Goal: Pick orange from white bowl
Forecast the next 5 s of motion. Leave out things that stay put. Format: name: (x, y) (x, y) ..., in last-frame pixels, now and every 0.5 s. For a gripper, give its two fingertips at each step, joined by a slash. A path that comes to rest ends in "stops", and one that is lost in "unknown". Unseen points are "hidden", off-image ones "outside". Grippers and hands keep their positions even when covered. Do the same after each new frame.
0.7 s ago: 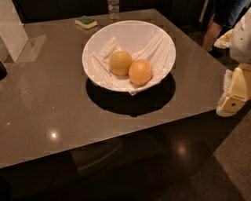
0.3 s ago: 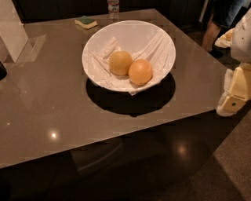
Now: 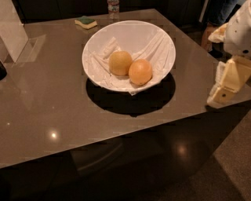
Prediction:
robot gripper: (212, 104)/(210, 38) (184, 85)/(183, 29) (166, 79)/(165, 29) (152, 79)/(152, 34) (149, 79)/(148, 36) (145, 73)/(145, 46) (142, 72)/(143, 46) (140, 74)/(142, 43) (138, 74)/(140, 44) (137, 78)/(139, 51) (135, 80)/(139, 57)

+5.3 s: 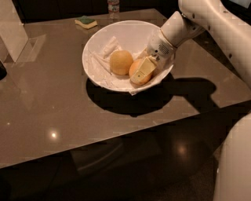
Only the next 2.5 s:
bright orange: (141, 72) (142, 71) (144, 69) (148, 58) (158, 56) (166, 57)
robot gripper: (135, 80)/(138, 60) (135, 80)/(139, 59) (138, 79)/(141, 57) (142, 69)/(145, 44) (151, 69)/(153, 41) (159, 71)/(159, 40)

